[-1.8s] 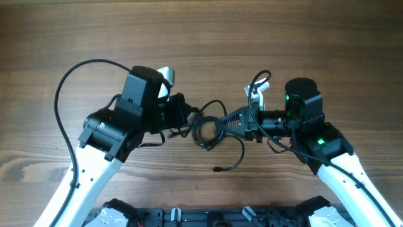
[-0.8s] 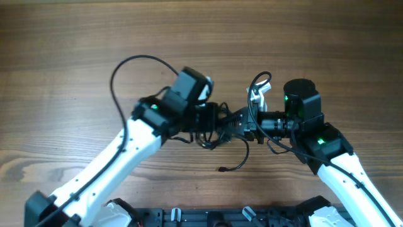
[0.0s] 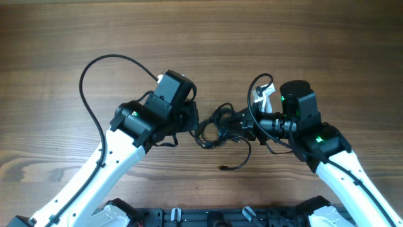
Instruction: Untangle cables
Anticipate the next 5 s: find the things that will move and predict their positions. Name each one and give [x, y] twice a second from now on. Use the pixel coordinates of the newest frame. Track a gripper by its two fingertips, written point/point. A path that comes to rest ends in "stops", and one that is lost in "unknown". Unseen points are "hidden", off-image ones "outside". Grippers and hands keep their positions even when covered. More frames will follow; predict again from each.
long thin black cable: [227, 132] [223, 130] [219, 125] [219, 126] [218, 128] [216, 129] stops
robot's left gripper: [190, 116]/[192, 116] [177, 118]/[177, 118] [170, 118]/[170, 118] [166, 121]/[166, 120] [165, 120]/[165, 120] [164, 120]/[164, 120] [165, 119]/[165, 119] [172, 116]/[172, 116] [172, 116]/[172, 116] [162, 115]/[162, 115] [149, 118]/[149, 118]
robot's right gripper: [223, 122]/[223, 123] [223, 123]/[223, 123] [239, 113]/[239, 113] [243, 120]/[243, 121] [240, 120]/[246, 123] [232, 128]/[251, 131] [216, 147]/[231, 142] [216, 141]/[226, 140] [221, 139]/[221, 139] [232, 130]/[232, 130] [246, 122]/[258, 124]

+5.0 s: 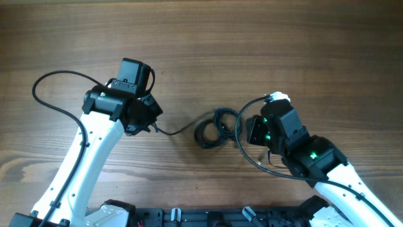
long thin black cable: [215, 129] [210, 129] [209, 129] [209, 129] [209, 127] [214, 119] [224, 119] [222, 117] [232, 113] [243, 110] [253, 107]
robot's left gripper: [149, 118]/[149, 118] [148, 118]/[148, 117] [147, 118]/[148, 118] [147, 118]/[148, 118] [147, 118]/[148, 118] [147, 118]/[147, 118] [126, 120]/[126, 119] [121, 119]/[121, 119] [157, 79]/[157, 79] [199, 88]/[223, 74] [179, 96]/[207, 87]
robot's right gripper: [247, 122]/[256, 124] [239, 128]/[268, 135] [247, 129]/[277, 135] [246, 142]/[253, 142] [248, 141]/[249, 141] [261, 123]/[261, 123] [308, 121]/[308, 121] [303, 117]/[304, 117] [307, 104]/[307, 104] [329, 101]/[346, 128] [267, 103]/[286, 109]

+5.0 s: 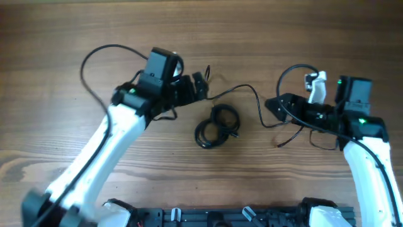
long thin black cable: [253, 107] [253, 107] [253, 107] [253, 107] [253, 107] [253, 107] [253, 107] [253, 107] [253, 106] [291, 68] [339, 29]
robot's left gripper: [179, 96]/[207, 87] [135, 120]/[168, 111] stops
robot's right gripper: [267, 103]/[286, 109] [244, 104]/[267, 110] [248, 96]/[269, 107] [241, 98]/[263, 106] [234, 99]/[256, 103] [233, 99]/[256, 101] [236, 96]/[260, 97] [243, 94]/[267, 92] [252, 92]/[252, 92] [257, 78]/[257, 78] outside

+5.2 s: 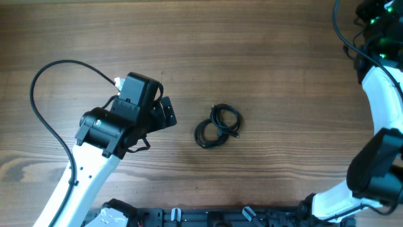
long thin black cable: [359, 26] [346, 33] [338, 37] [338, 37] [338, 37] [338, 37] [338, 37] [325, 39] [310, 24] [317, 25] [331, 31]
robot's right gripper: outside [369, 14]/[391, 37] [309, 66]/[324, 92] [276, 62]/[295, 83] [280, 70]/[302, 91] [354, 78]/[372, 104] [354, 82]/[363, 94] [328, 74]/[328, 74] [285, 27]/[286, 27] outside [329, 22]/[330, 23]

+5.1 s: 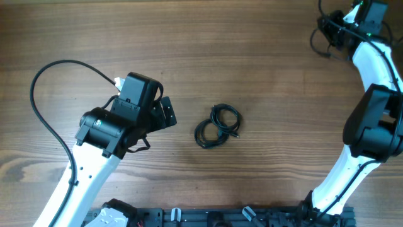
long thin black cable: [334, 33] [354, 39] [360, 39] hidden hidden hidden hidden [360, 24] stops
robot's right gripper: [318, 18]/[326, 28] [373, 43]/[387, 69] [385, 46]/[389, 52] outside/[380, 19] [361, 15]/[384, 45] [295, 43]/[324, 61] [285, 47]/[315, 63] [262, 63]/[290, 79] [250, 66]/[279, 78] [251, 66]/[281, 77] [257, 66]/[289, 74]

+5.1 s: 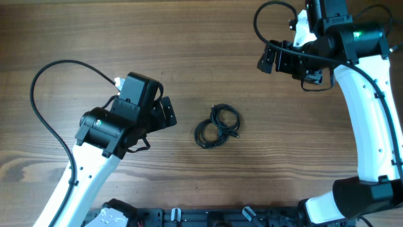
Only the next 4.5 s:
coiled black cable: [225, 120] [225, 120] [225, 120] [225, 120] [225, 120] [225, 120] [225, 120] [225, 120] [222, 118] [230, 90]
robot's left gripper: [134, 120]/[168, 110] [134, 120]/[168, 110] [138, 120]/[171, 111] [150, 126]/[182, 117] stops
robot's right gripper: [259, 65]/[292, 74] [259, 80]/[292, 88] [257, 81]/[289, 88] [255, 83]/[284, 88] [225, 121]/[250, 121] [224, 115]/[251, 114] [237, 111]/[246, 112] [233, 113]/[242, 114] [234, 115]/[234, 115] [248, 84]/[248, 84]

